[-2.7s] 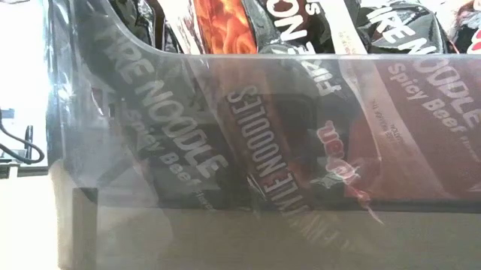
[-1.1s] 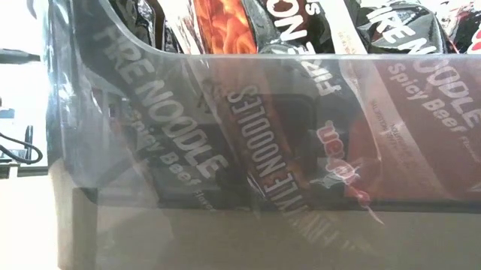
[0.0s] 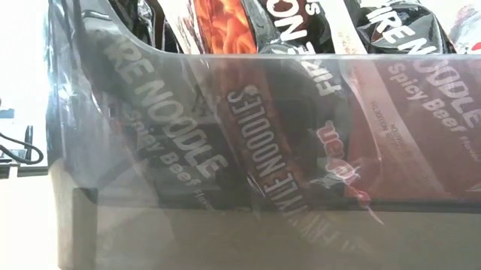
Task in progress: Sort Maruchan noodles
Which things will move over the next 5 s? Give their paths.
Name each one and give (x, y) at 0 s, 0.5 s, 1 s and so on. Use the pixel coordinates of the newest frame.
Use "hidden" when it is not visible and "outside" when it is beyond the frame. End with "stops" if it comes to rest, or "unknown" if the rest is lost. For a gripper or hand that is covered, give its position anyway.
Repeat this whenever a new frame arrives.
white Maruchan noodle package: hidden (60, 132) (41, 135) stops

